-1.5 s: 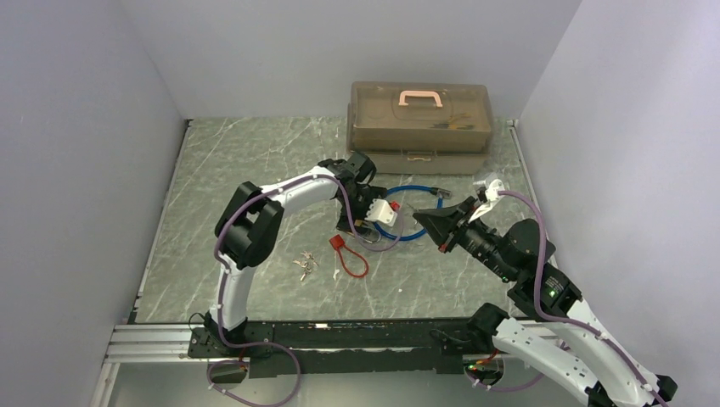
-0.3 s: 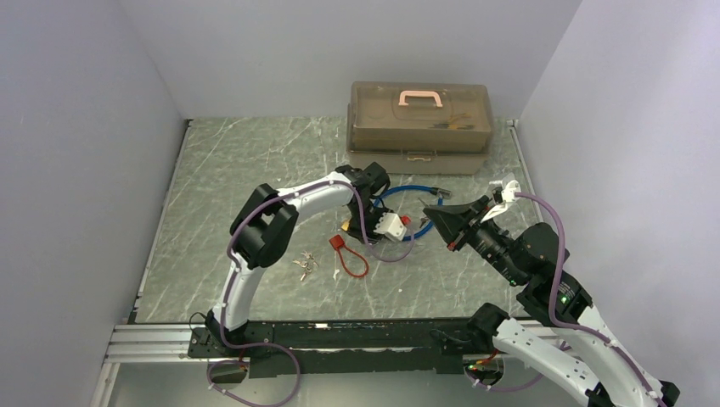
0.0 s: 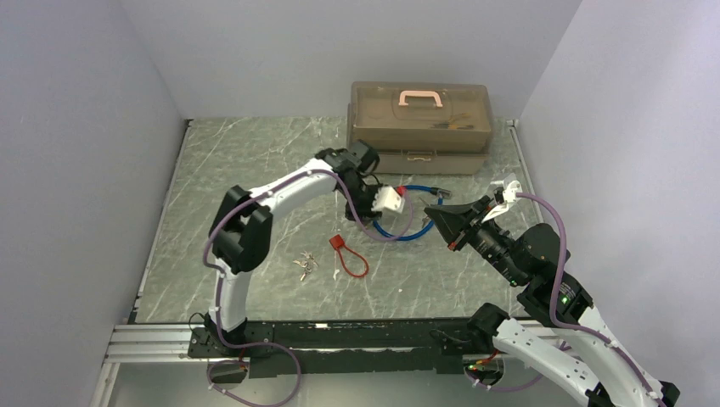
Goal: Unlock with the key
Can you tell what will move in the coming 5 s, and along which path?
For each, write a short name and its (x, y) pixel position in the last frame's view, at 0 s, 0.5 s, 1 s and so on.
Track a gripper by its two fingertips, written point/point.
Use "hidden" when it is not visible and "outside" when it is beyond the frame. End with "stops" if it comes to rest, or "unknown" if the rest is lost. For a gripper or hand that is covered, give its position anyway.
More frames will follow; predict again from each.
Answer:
brass padlock: hidden hidden hidden (330, 216) (330, 216) (330, 215) (325, 210) (316, 202) (316, 208) (316, 214) (317, 221)
small silver key: (423, 207) (422, 206) (420, 205) (419, 205) (416, 205) (419, 203) (417, 203) (409, 205) (401, 208) (393, 211) (385, 214)
robot's left gripper: (371, 210)/(367, 224) (338, 191)/(339, 200) (346, 207)/(345, 220) (340, 207)/(337, 233) (345, 199)/(340, 224) (345, 209)/(339, 226) (339, 217)/(334, 231) (331, 190)/(323, 212) (331, 195)/(323, 218) (325, 204)/(319, 223) (326, 223)/(320, 237)
robot's right gripper: (426, 205)/(426, 205) (421, 205)/(422, 205) (419, 205)/(420, 204) (421, 205)/(421, 204) (418, 204)/(419, 204) (421, 201)/(421, 201) (422, 201)/(423, 201) (412, 203)/(412, 203) (389, 214)/(389, 214) stops

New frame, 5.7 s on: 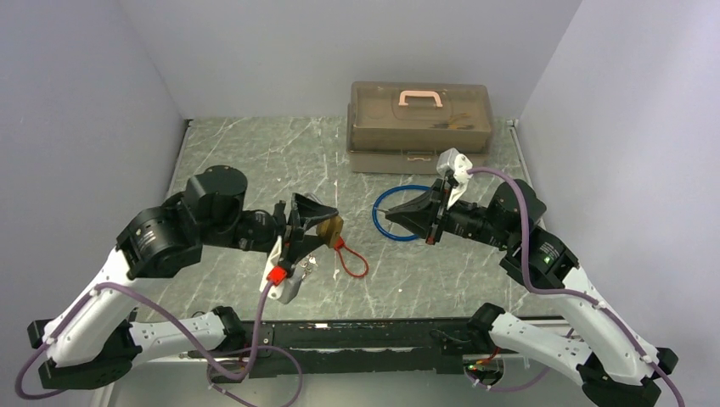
brass padlock: (324, 225) (311, 243) (312, 259) (311, 246) (309, 240) (308, 249) (310, 259) stops
small silver key: (384, 212) (392, 219) (392, 219) (390, 222) (378, 233) (358, 249) (349, 257) (346, 257) stops
robot's left gripper: (335, 217)/(327, 240) (317, 239)/(308, 264) (323, 257)/(310, 279) (325, 247)/(313, 268) (316, 225)/(308, 248) (319, 245)/(311, 265) (324, 254)/(317, 272) stops
robot's right gripper: (386, 212)/(387, 212) (395, 220)/(395, 220) (394, 218)/(394, 218) (391, 216)/(391, 216) (387, 227)/(387, 226) (358, 251)/(358, 250) (349, 256)/(349, 255) (344, 255)/(344, 255) stops

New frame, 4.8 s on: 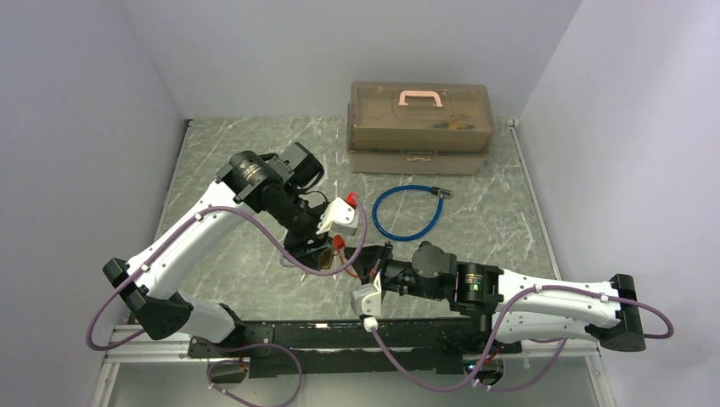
brass padlock: (312, 260) (308, 257) (308, 257) (308, 257) (307, 255) (306, 253) (305, 252) (307, 252) (306, 249) (316, 230) (327, 211)
robot's left gripper: (325, 251)/(320, 270) (323, 249)/(319, 269) (322, 248)/(319, 267) (322, 249)/(318, 268) (318, 251)/(314, 270) (319, 248)/(315, 267) (322, 245)/(318, 264) (323, 244)/(318, 264) (320, 243)/(317, 263) (332, 225)/(329, 247) (323, 205)/(320, 229)
robot's right gripper: (344, 252)/(344, 252) (342, 251)/(342, 251) (341, 250)/(341, 250) (341, 253)/(341, 253) (336, 255)/(336, 254) (336, 252)/(336, 251) (337, 251)/(337, 250) (330, 250)/(330, 250) (328, 253)/(328, 244) (344, 270)/(348, 233) (353, 207)/(367, 179)

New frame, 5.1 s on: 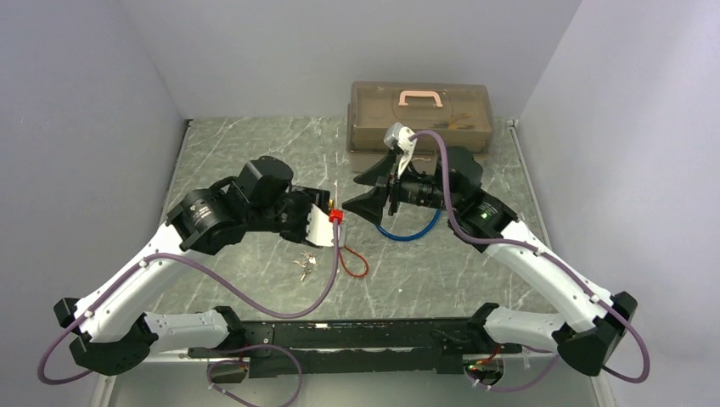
brass padlock: (330, 206) (334, 207) (338, 207) (339, 207) (333, 211) (333, 220) (334, 225) (332, 224) hidden hidden hidden
robot's left gripper: (324, 202)/(321, 226) (329, 197)/(326, 220) (333, 200)/(329, 223) (337, 198)/(333, 221) (338, 191)/(332, 224) (322, 192)/(321, 232) (336, 214)/(331, 240) (336, 235)/(335, 238) (331, 221)/(330, 224) (326, 220)/(326, 224) (297, 224)/(297, 228)
robot's right gripper: (342, 205)/(353, 181) (336, 208)/(340, 192) (331, 204)/(335, 192) (335, 208)/(337, 201) (333, 208)/(333, 207) (346, 220)/(347, 218) (344, 222)/(344, 219) (336, 224)/(337, 222) (360, 200)/(365, 189) (360, 192)/(361, 191) (392, 186)/(404, 178)

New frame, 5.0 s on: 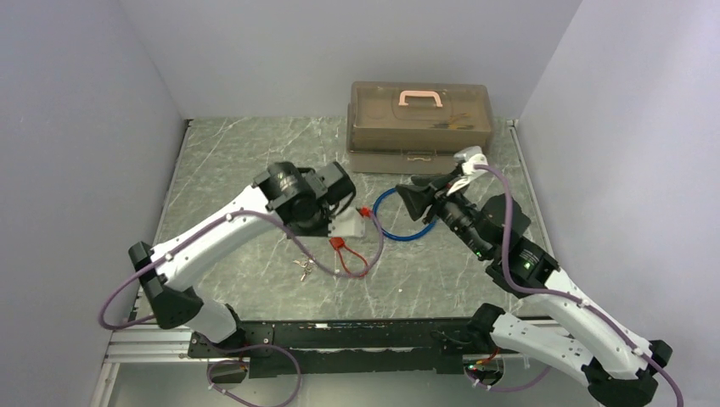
brass padlock: hidden hidden (292, 196) hidden hidden (327, 206) (327, 205) (323, 207) (321, 204) stops
small silver key: hidden hidden (282, 186) hidden hidden (359, 205) (360, 202) (356, 206) (354, 205) (352, 203) (348, 210)
robot's left gripper: (297, 223)/(297, 228) (283, 209)/(280, 213) (325, 181)/(322, 185) (318, 219)/(315, 223) (332, 217)/(332, 222) (339, 213)/(339, 217) (340, 211)/(341, 215) (336, 213)/(337, 217) (329, 211)/(330, 215) (332, 208)/(333, 212) (327, 218)/(327, 222)
robot's right gripper: (397, 184)/(410, 177) (410, 177)/(426, 171) (407, 177)/(423, 171) (396, 180)/(414, 172) (397, 175)/(405, 171) (383, 184)/(383, 184) (363, 194)/(364, 193) (354, 195)/(354, 195) (348, 193)/(353, 191) (379, 180)/(396, 169) (358, 208)/(365, 191)

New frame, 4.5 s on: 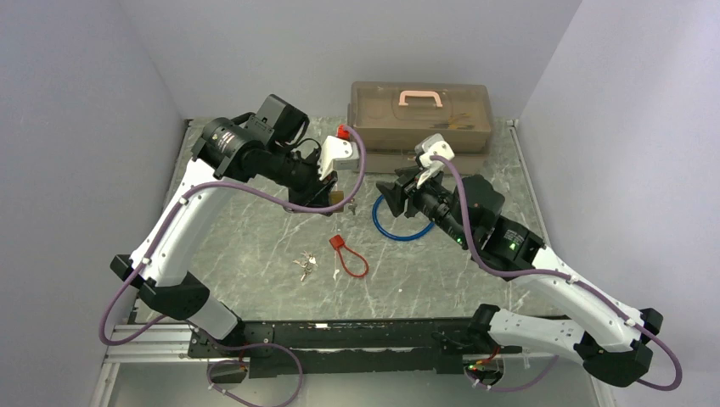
brass padlock: (318, 201) (317, 206) (315, 211) (313, 213) (312, 215) hidden hidden (322, 210) (320, 210) (323, 210) (341, 206)
small silver key: (351, 203) (348, 210) (345, 216) (341, 219) (339, 221) hidden hidden (357, 216) hidden hidden hidden
robot's left gripper: (332, 208)/(332, 213) (327, 218)/(327, 222) (327, 220)/(327, 224) (325, 220)/(325, 225) (321, 225)/(320, 229) (318, 219)/(318, 224) (323, 213)/(323, 219) (336, 215)/(336, 219) (338, 218)/(337, 223) (335, 207)/(335, 227) (316, 202)/(318, 223)
robot's right gripper: (377, 182)/(394, 170) (356, 210)/(362, 193) (346, 212)/(347, 208) (343, 211)/(343, 211) (339, 217)/(339, 216) (337, 215)/(337, 215) (342, 209)/(344, 205) (354, 211)/(356, 195) (339, 210)/(340, 204) (340, 206)/(340, 204) (356, 198)/(357, 197)

